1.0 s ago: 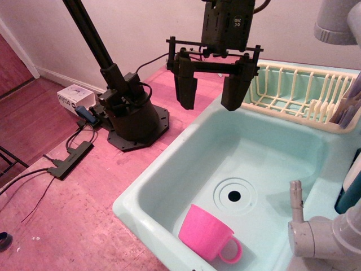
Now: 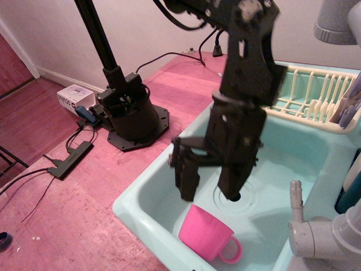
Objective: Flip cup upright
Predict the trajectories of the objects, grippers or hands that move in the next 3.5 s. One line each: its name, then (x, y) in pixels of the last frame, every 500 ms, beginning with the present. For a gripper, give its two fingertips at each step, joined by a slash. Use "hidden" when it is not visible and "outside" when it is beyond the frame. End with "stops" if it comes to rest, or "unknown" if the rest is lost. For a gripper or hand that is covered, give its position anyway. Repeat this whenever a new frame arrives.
pink plastic cup: (208, 234) (209, 235) (213, 242) (210, 227) (195, 198) (179, 189) (178, 200) (178, 200)
black robot gripper: (188, 200)/(230, 199) (188, 227)/(226, 223) (190, 246)/(224, 240) (181, 233)/(199, 230) (161, 205)/(175, 204) (153, 199)/(176, 195) (156, 207)/(196, 199) (175, 161)/(226, 153)

